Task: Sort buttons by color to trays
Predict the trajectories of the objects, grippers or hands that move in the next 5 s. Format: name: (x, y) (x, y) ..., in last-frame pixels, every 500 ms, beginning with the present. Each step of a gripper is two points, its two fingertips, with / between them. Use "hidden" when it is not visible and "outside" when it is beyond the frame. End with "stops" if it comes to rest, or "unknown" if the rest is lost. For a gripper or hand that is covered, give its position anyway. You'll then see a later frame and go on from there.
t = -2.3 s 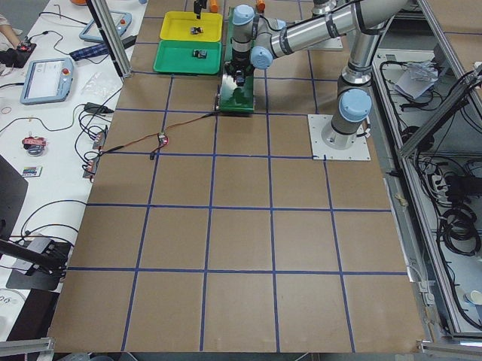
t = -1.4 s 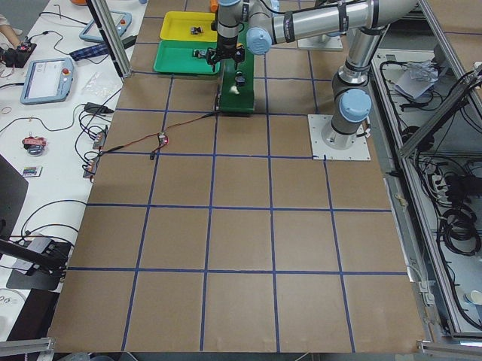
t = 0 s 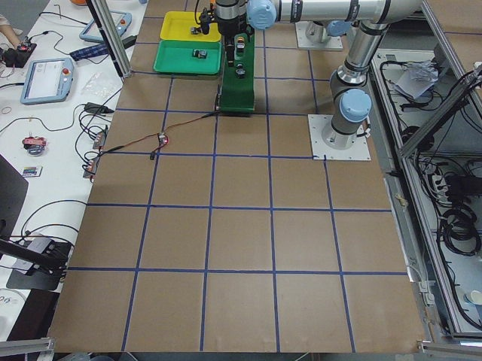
black button with dark green cap: (240, 71) (240, 68) (240, 65) (240, 63) (241, 60) (241, 57) (241, 55) (241, 52) (241, 50) (241, 47) (241, 44)
black button with yellow cap: (240, 46) hidden hidden hidden hidden (209, 31) stops
robot's left gripper: (230, 68)/(229, 53) (230, 63)/(229, 49) (231, 69)/(228, 55) (230, 71)/(227, 56) (227, 64)/(224, 49) (226, 64)/(222, 50) (225, 65)/(221, 50) stops
robot's right gripper: (232, 46)/(248, 42) (235, 46)/(242, 44) (225, 35)/(232, 33) (210, 25)/(216, 23) (205, 27)/(212, 25) (203, 20)/(217, 16) (215, 22)/(229, 17) (225, 33)/(241, 29) (230, 41)/(246, 37) (232, 46)/(248, 41) (234, 49)/(247, 44)

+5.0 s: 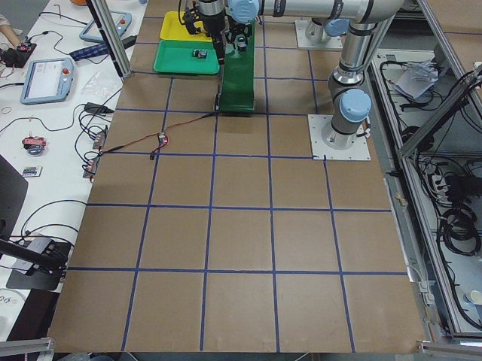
black button with dark green cap: (242, 44) (231, 37) (222, 34) (216, 40) (211, 45) stops
robot's right gripper: (234, 49)/(247, 44) (233, 45)/(240, 43) (217, 35)/(223, 32) (208, 43)/(213, 40) (207, 48)/(212, 44) (203, 49)/(211, 41) (202, 39)/(212, 30) (217, 15)/(221, 4) outside outside outside

